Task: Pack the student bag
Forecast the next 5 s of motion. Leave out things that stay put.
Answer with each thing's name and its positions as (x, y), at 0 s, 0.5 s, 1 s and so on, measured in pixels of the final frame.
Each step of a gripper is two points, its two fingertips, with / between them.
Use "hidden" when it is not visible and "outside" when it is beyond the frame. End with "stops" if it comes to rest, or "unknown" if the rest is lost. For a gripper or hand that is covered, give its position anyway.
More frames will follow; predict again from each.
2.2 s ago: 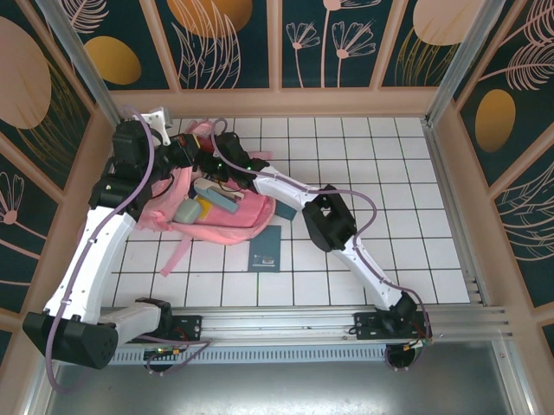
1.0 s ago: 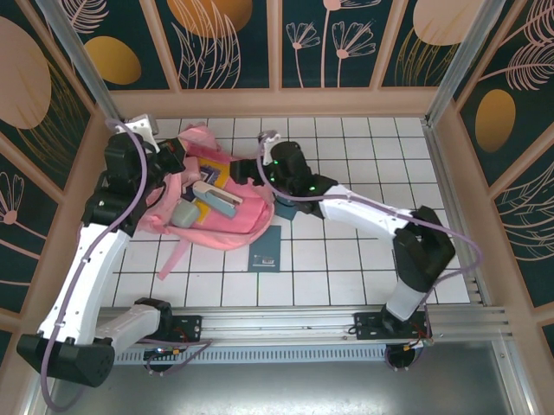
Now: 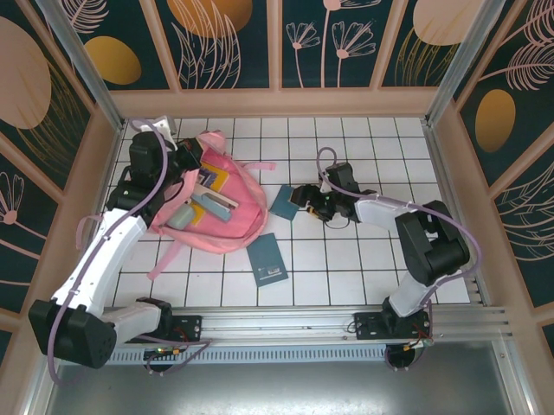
pink backpack: (197, 198) (198, 187) (196, 182) stops
small teal wallet: (287, 203) (286, 203) (285, 203) (284, 202) (282, 202) (282, 202) (282, 202) (278, 200) (274, 195) (273, 194) (289, 188)
light blue and cream stapler: (214, 202) (217, 191) (221, 183) stops
pale green case: (180, 216) (187, 208) (196, 201) hidden hidden hidden hidden hidden hidden hidden hidden
yellow and navy book: (201, 193) (203, 185) (207, 178) hidden hidden hidden hidden hidden hidden hidden (209, 176)
robot's left gripper: (195, 143)/(196, 143) (193, 128)/(194, 128) (223, 130)/(223, 130) (239, 148)/(239, 148) (240, 151)/(240, 151) (239, 151)/(240, 151) (238, 151)/(239, 151) (239, 153)/(239, 153) (241, 156)/(241, 156) (240, 155)/(240, 155) (223, 142)/(223, 142)
robot's right gripper: (292, 200)/(307, 209) (290, 200)/(305, 210) (288, 198)/(301, 210) (280, 189)/(290, 201) (279, 192)/(292, 202) (282, 194)/(297, 204) (284, 198)/(299, 208) (276, 196)/(291, 205) (272, 188)/(278, 194) (274, 193)/(276, 195) (293, 189)/(294, 189)

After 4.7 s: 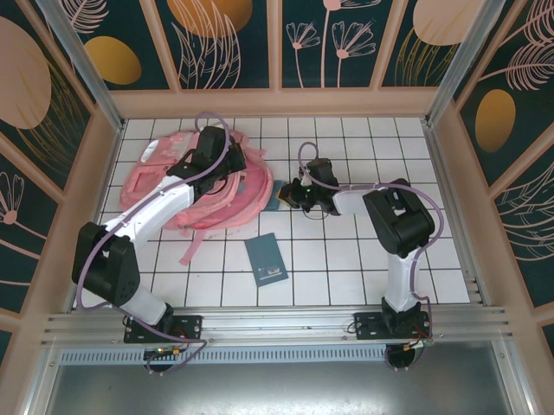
small teal wallet: (274, 195) (299, 182) (261, 177) (223, 172) (203, 169) hidden hidden hidden hidden hidden hidden
light blue and cream stapler: (223, 182) (223, 181) (223, 186) (223, 192) (223, 195) (225, 195) (227, 195) (229, 196) hidden hidden hidden
robot's left gripper: (237, 154)/(238, 154) (214, 139)/(215, 139) (203, 138)/(203, 138) (199, 141)/(200, 141) (199, 140)/(200, 140) (195, 138)/(196, 137) (196, 136)/(197, 136) (212, 153)/(212, 153) (226, 188)/(247, 188) (234, 258)/(250, 257) (247, 265)/(262, 263)
robot's right gripper: (278, 196)/(279, 197) (303, 184)/(304, 184) (279, 169)/(279, 170) (225, 169)/(226, 169) (195, 169)/(195, 170) (178, 170)/(187, 175) (211, 177)/(225, 177) (267, 244)/(281, 241) (280, 257)/(295, 256) (281, 260)/(296, 261) (271, 254)/(284, 257)

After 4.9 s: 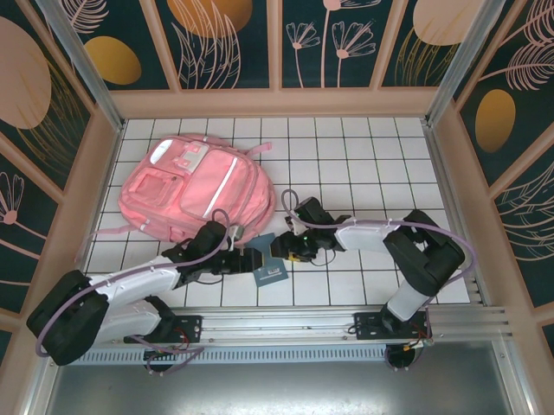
teal notebook with white label: (266, 260) (263, 260) (262, 258) (259, 258) (261, 259) (267, 253) (275, 244) (281, 235) (281, 227) stops
robot's left gripper: (248, 264)/(263, 261) (248, 268)/(261, 266) (248, 268)/(260, 266) (247, 268)/(260, 266) (238, 253)/(254, 251) (230, 236)/(252, 234) (243, 205)/(261, 205) (260, 215)/(266, 217) (263, 213)/(264, 213) (261, 213)/(262, 213) (259, 211)/(260, 212)
robot's right gripper: (272, 255)/(286, 258) (268, 253)/(278, 257) (271, 252)/(277, 255) (270, 253)/(272, 254) (270, 254)/(271, 254) (282, 241)/(283, 241) (294, 235)/(295, 235) (299, 226)/(299, 226) (298, 224)/(298, 224) (297, 222)/(299, 222) (294, 217)/(306, 216)

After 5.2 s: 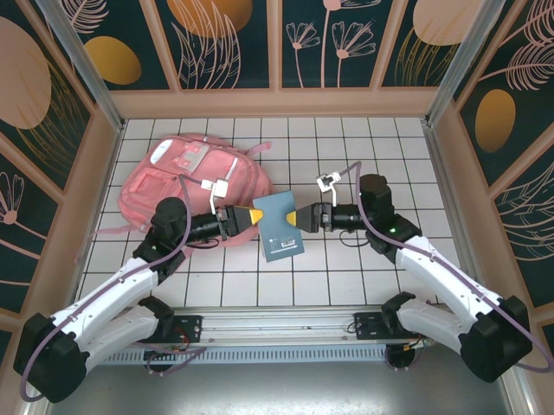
teal notebook with white label: (279, 227) (282, 224) (286, 222) (320, 214) (328, 224) (330, 227) (328, 227) (326, 228) (325, 228) (313, 221) (249, 200)
robot's left gripper: (260, 212)/(261, 213) (261, 211)/(261, 211) (258, 206)/(262, 208) (246, 187)/(264, 188) (269, 198)/(281, 202) (262, 203)/(275, 207) (260, 199)/(273, 203) (254, 201)/(266, 205) (254, 205)/(256, 205) (237, 176)/(237, 177) (216, 168)/(216, 168)
robot's right gripper: (288, 218)/(298, 215) (279, 227)/(281, 224) (290, 220)/(290, 220) (321, 213)/(324, 214) (329, 222)/(332, 223) (331, 226)/(334, 227) (328, 226)/(331, 227) (328, 226)/(330, 227) (327, 227)/(329, 228) (316, 220)/(318, 221) (248, 189)/(250, 190)

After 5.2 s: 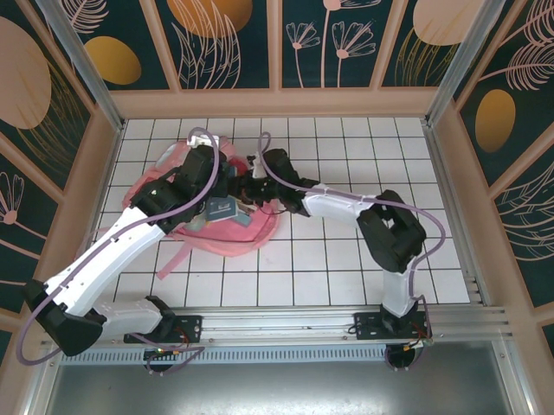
pink backpack: (203, 197) (212, 204) (215, 202) (209, 203) (205, 204) (202, 205) (206, 205) (237, 202) (267, 198) stops
robot's left gripper: (212, 168)/(213, 168) (214, 167)/(215, 167) (213, 166)/(214, 166) (233, 175)/(233, 175) (250, 221)/(268, 224) (188, 211)/(211, 204) (179, 221)/(202, 212) (188, 222)/(211, 214) (195, 227)/(213, 216) (197, 222)/(210, 210) (190, 168)/(209, 156)
robot's right gripper: (224, 191)/(226, 192) (197, 175)/(202, 180) (208, 175)/(224, 183) (254, 175)/(267, 181) (279, 165)/(292, 172) (238, 171)/(251, 176) (245, 176)/(246, 177) (294, 175)/(295, 175) (320, 190)/(321, 191) (323, 190)/(330, 195) (324, 214)/(336, 218)

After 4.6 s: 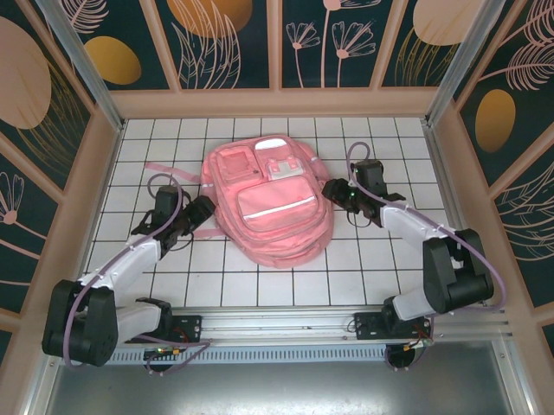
pink backpack: (268, 199) (268, 200) (270, 201) (264, 185) (270, 183) stops
robot's left gripper: (197, 217)/(210, 205) (189, 155)/(208, 143) (218, 150)/(235, 141) (196, 173)/(212, 161) (193, 187)/(210, 174) (199, 193)/(215, 180) (200, 193)/(216, 180) (200, 192)/(216, 179) (201, 191)/(217, 179) (191, 197)/(210, 182) (202, 230)/(213, 213)
robot's right gripper: (325, 190)/(334, 196) (324, 225)/(335, 228) (310, 247)/(317, 250) (321, 194)/(332, 199) (303, 220)/(316, 217) (270, 248)/(281, 246) (250, 247)/(262, 246) (255, 240)/(266, 240) (254, 236)/(262, 236) stops

